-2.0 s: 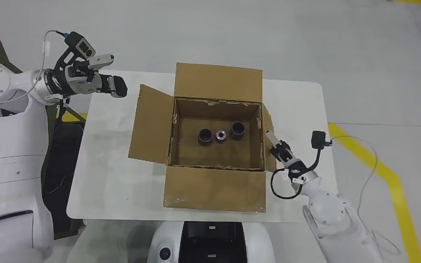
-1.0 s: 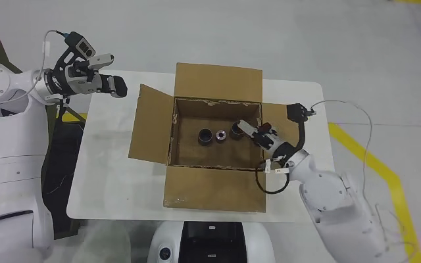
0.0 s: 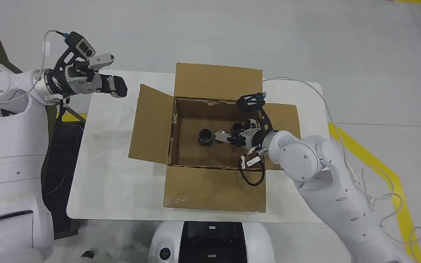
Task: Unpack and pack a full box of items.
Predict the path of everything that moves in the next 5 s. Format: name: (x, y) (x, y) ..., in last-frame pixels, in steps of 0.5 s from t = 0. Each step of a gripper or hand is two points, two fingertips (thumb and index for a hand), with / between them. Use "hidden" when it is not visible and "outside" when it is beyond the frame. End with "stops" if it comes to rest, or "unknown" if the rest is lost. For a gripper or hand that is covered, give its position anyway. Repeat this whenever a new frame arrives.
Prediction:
robot's right gripper: (214, 136)/(248, 126) (214, 136)/(248, 126) (211, 139)/(245, 126) (212, 142)/(245, 124) (222, 133)/(247, 121) (224, 131)/(250, 120) (225, 130)/(246, 122) (226, 131)/(244, 125) (227, 129)/(241, 125) (221, 127)/(236, 121) (220, 125)/(236, 117)

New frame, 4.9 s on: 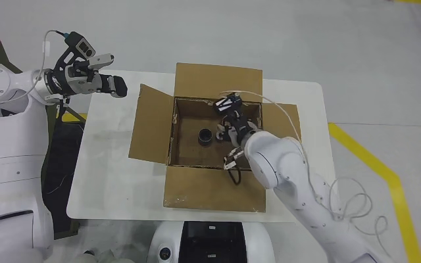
dark metal cylinder: (228, 124) (249, 122) (280, 118) (308, 122) (317, 129) (320, 135) (316, 136) (314, 138) (310, 141) stops
robot's right gripper: (219, 126)/(234, 117) (239, 120)/(256, 113) (274, 115)/(293, 112) (302, 118)/(321, 120) (322, 125)/(340, 129) (317, 129)/(333, 133) (311, 131)/(326, 136) (309, 131)/(324, 137) (305, 135)/(319, 141) (302, 136)/(319, 143) (301, 135)/(320, 144)

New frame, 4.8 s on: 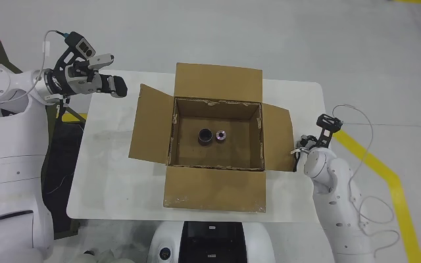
robot's right gripper: (301, 135)/(319, 143) (308, 130)/(331, 142) (316, 117)/(343, 131) (294, 110)/(326, 118) (255, 115)/(291, 115) (217, 129)/(250, 120) (214, 138)/(240, 127) (217, 139)/(234, 132) (212, 143)/(232, 134) (212, 138)/(234, 130) (217, 135)/(224, 132)

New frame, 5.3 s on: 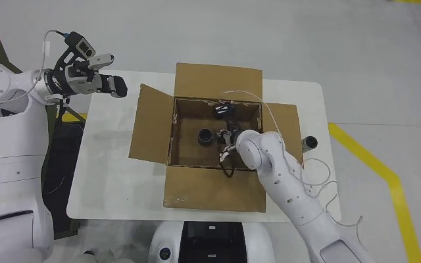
small silver metal fitting: (222, 134) (228, 129) (248, 133) (262, 137) (265, 137) (281, 136) (309, 145) (314, 163) (312, 172) (309, 166) (308, 162)
robot's right gripper: (218, 133)/(225, 130) (221, 128)/(229, 125) (242, 130)/(251, 128) (259, 135)/(270, 134) (259, 135)/(270, 134) (274, 132)/(285, 132) (314, 141)/(324, 142) (323, 163)/(332, 165) (306, 168)/(315, 170) (302, 162)/(311, 164) (303, 159)/(311, 161)

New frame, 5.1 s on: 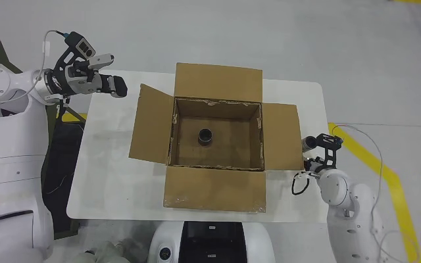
robot's right gripper: (303, 158)/(311, 161) (303, 156)/(311, 158) (299, 154)/(317, 162) (315, 150)/(336, 159) (309, 133)/(336, 141) (255, 127)/(287, 124) (221, 132)/(251, 124) (203, 140)/(231, 127) (193, 144)/(221, 129) (192, 142)/(218, 129) (199, 137)/(210, 131)

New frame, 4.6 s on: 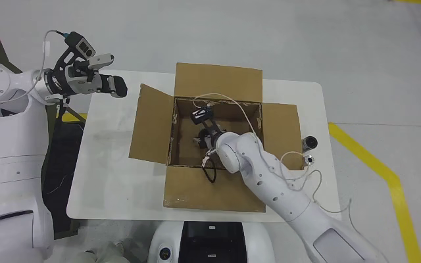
dark metal cylinder: (205, 137) (207, 135) (214, 130) (231, 126) (260, 125) (287, 133) (315, 143) (322, 155) (316, 166) (314, 172) (311, 178)
robot's right gripper: (192, 141)/(218, 128) (199, 136)/(210, 130) (203, 130)/(216, 125) (220, 126)/(234, 121) (249, 123)/(265, 120) (280, 130)/(296, 130) (312, 137)/(328, 140) (316, 150)/(332, 153) (309, 165)/(324, 167) (310, 177)/(325, 180) (305, 175)/(319, 179)

